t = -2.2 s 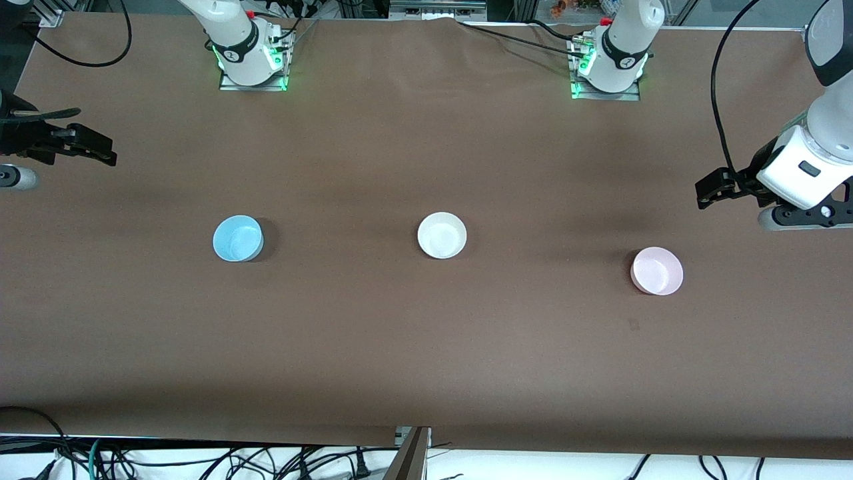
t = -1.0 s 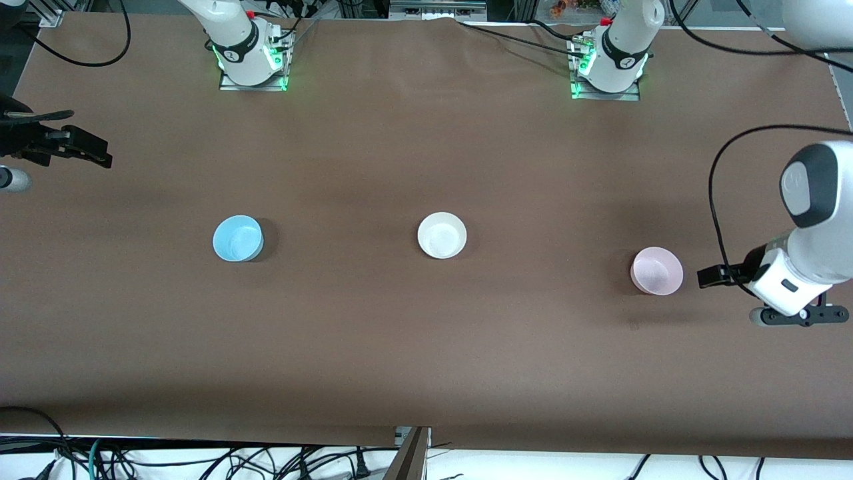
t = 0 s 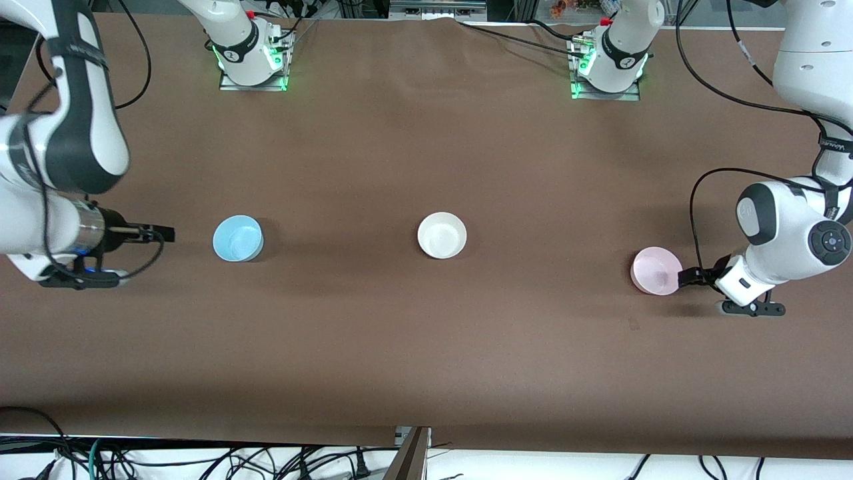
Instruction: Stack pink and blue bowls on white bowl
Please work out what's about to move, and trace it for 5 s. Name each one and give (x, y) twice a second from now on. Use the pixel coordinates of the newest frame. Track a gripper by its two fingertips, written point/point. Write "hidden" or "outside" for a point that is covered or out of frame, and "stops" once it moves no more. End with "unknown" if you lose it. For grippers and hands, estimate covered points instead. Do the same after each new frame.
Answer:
blue bowl: (239, 239) (239, 239) (239, 239) (239, 239) (239, 239) (238, 239) (237, 241) (239, 241) (247, 243) (255, 241) (264, 239)
pink bowl: (657, 271) (657, 271) (657, 271) (657, 270) (658, 267) (655, 262) (641, 265) (597, 264) (526, 247) (500, 241) (473, 236)
robot's left gripper: (680, 283)/(716, 285) (674, 266)/(709, 268) (667, 262)/(698, 264) (673, 263)/(691, 264) (676, 264)/(680, 264) (677, 265)/(678, 265) (667, 265)/(668, 265) (618, 260)/(619, 259) (547, 239)/(548, 239) (497, 216)/(498, 216) (476, 217)/(477, 217)
robot's right gripper: (129, 238)/(173, 239) (172, 249)/(209, 250) (191, 243)/(224, 245) (195, 242)/(224, 243) (208, 241)/(222, 242) (213, 241)/(219, 242) (216, 242)/(217, 242) (216, 241)/(217, 241) (224, 244)/(225, 244) (243, 242)/(244, 242) (248, 242)/(248, 242)

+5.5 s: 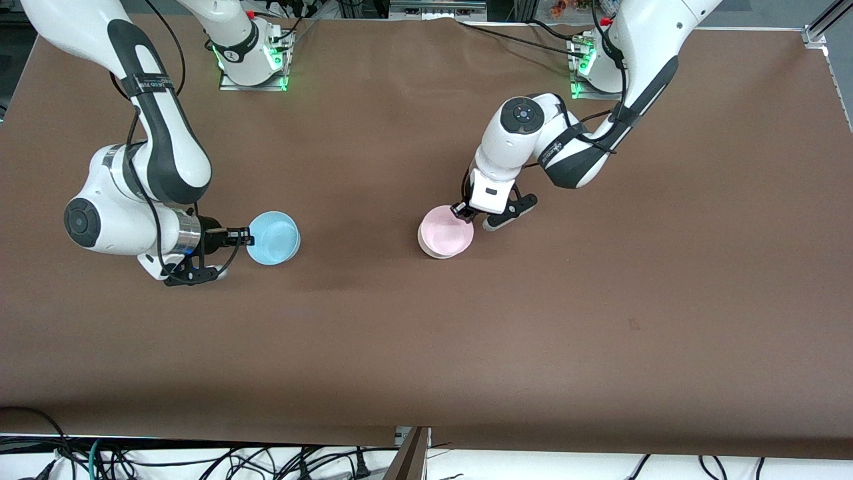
blue bowl: (273, 237) (279, 239) (285, 239) (293, 239) (301, 242) (329, 247) (364, 250) (395, 249) (424, 246) (437, 243) (438, 240)
robot's left gripper: (465, 219)/(466, 219) (462, 223)/(462, 223) (460, 223)/(461, 223) (459, 222)/(460, 222) (457, 227)/(458, 226) (453, 231)/(455, 230) (445, 244)/(464, 232) (456, 244)/(476, 228) (469, 226)/(493, 206) (530, 216)/(561, 196) (627, 189)/(669, 179)
robot's right gripper: (249, 242)/(250, 241) (255, 242)/(256, 242) (261, 241)/(262, 241) (270, 241)/(271, 241) (279, 242)/(279, 242) (307, 244)/(308, 245) (340, 244)/(341, 244) (390, 244)/(391, 244) (412, 241)/(413, 241) (418, 236)/(419, 236) (419, 234)/(419, 234)

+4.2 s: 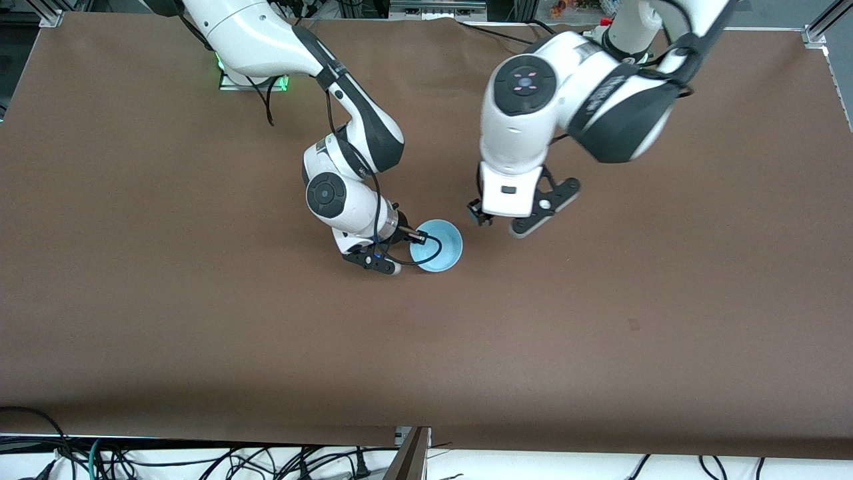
robot's left gripper: (487, 220)/(514, 199) (573, 210)/(608, 192) (647, 182)/(691, 175) (640, 172)/(682, 169) (638, 160)/(680, 159) (633, 149)/(674, 149) (639, 153)/(681, 153) (665, 161)/(710, 160) (710, 169)/(761, 169) stops
robot's right gripper: (414, 240)/(415, 240) (420, 234)/(421, 234) (416, 235)/(417, 235) (414, 234)/(414, 234) (413, 234)/(414, 234) (407, 235)/(420, 237) (321, 243)/(362, 245) (152, 220)/(201, 212) (54, 156)/(113, 151) (71, 130)/(127, 128) (64, 132)/(121, 131)

